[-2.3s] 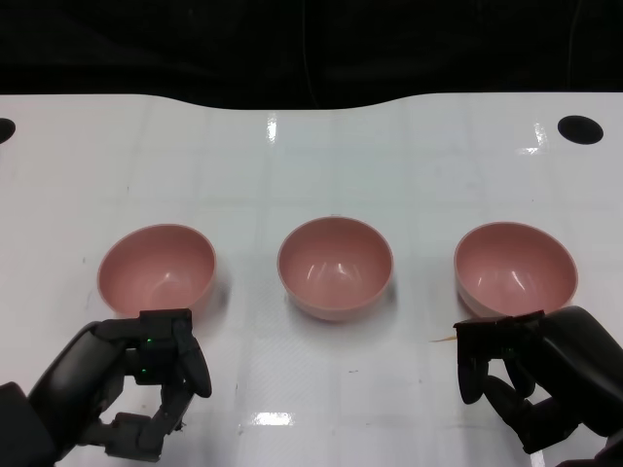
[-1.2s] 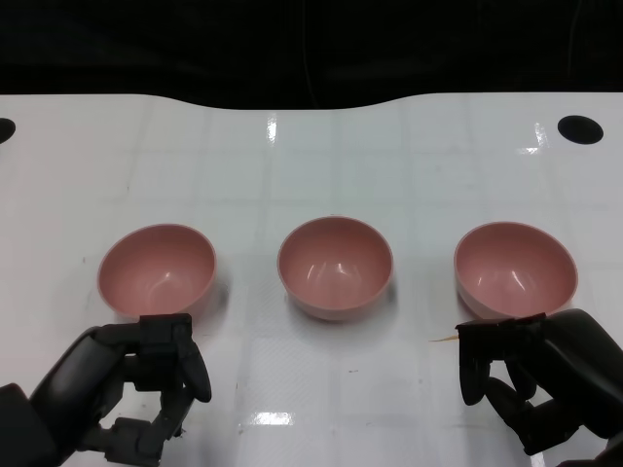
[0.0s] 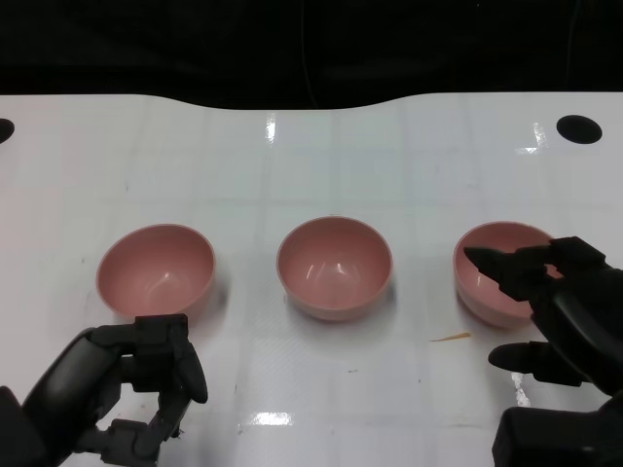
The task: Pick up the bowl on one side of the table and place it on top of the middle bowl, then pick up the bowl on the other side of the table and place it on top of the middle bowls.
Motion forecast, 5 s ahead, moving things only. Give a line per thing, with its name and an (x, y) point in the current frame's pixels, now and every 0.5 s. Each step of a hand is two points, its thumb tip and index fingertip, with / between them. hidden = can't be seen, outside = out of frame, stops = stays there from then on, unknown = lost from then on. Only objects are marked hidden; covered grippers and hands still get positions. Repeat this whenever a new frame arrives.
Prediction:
pink bowl: (515, 274) (515, 274) (502, 260) (481, 236) (436, 211) (376, 218) (333, 240) (337, 274) (335, 270) stops
left robot hand: (184, 384)/(202, 401) (185, 384)/(204, 401) (187, 385)/(207, 402) (191, 387)/(210, 404) (194, 388)/(213, 405) (199, 389)/(218, 406) (204, 391)/(223, 407) (207, 392)/(227, 409) (210, 391)/(230, 409) (209, 390)/(229, 406) (208, 383)/(227, 397)
right robot hand: (489, 358)/(464, 250) (489, 351)/(462, 258) (480, 330)/(456, 255) (463, 299)/(450, 244) (426, 272)/(418, 230) (379, 280)/(364, 237) (350, 298)/(324, 254) (362, 327)/(321, 275) (355, 332)/(307, 239) (374, 345)/(331, 226) (419, 357)/(380, 287)

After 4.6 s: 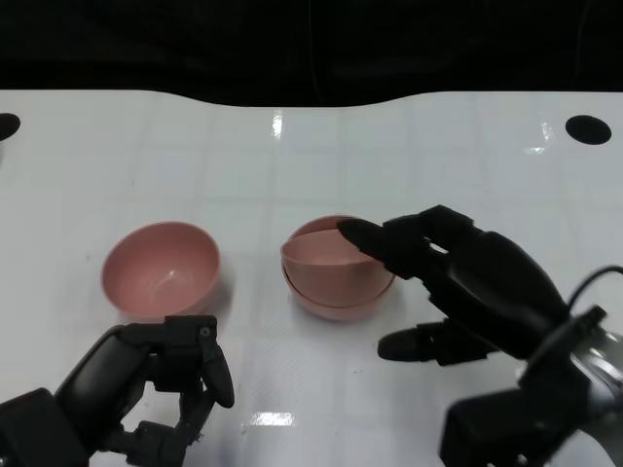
pink bowl: (157, 276) (157, 276) (157, 276) (157, 276) (157, 276) (157, 276) (149, 277) (165, 249) (200, 202) (253, 171) (308, 187)
left robot hand: (209, 389)/(229, 406) (207, 381)/(227, 394) (207, 372)/(226, 363) (197, 358)/(211, 268) (177, 345)/(193, 231) (164, 343)/(188, 235) (162, 346)/(185, 276) (181, 319)/(196, 266) (212, 272)/(219, 219) (258, 240)/(261, 184) (298, 240)/(315, 188)
right robot hand: (379, 348)/(338, 225) (429, 359)/(390, 303) (475, 367)/(446, 375) (493, 368)/(480, 392) (491, 368)/(478, 391) (489, 371)/(475, 393) (486, 374)/(473, 395) (484, 375)/(471, 396) (483, 376)/(470, 397) (480, 379)/(466, 400) (476, 381)/(462, 403)

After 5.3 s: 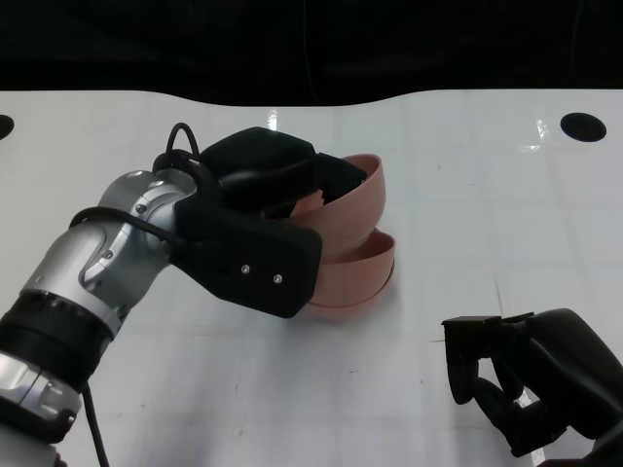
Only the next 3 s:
pink bowl: (331, 207) (335, 225) (336, 243) stops
left robot hand: (311, 244)/(341, 199) (313, 255)/(356, 210) (306, 272)/(364, 199) (283, 282)/(334, 161) (248, 298)/(280, 196) (204, 330)/(224, 322) (191, 342)/(212, 343)

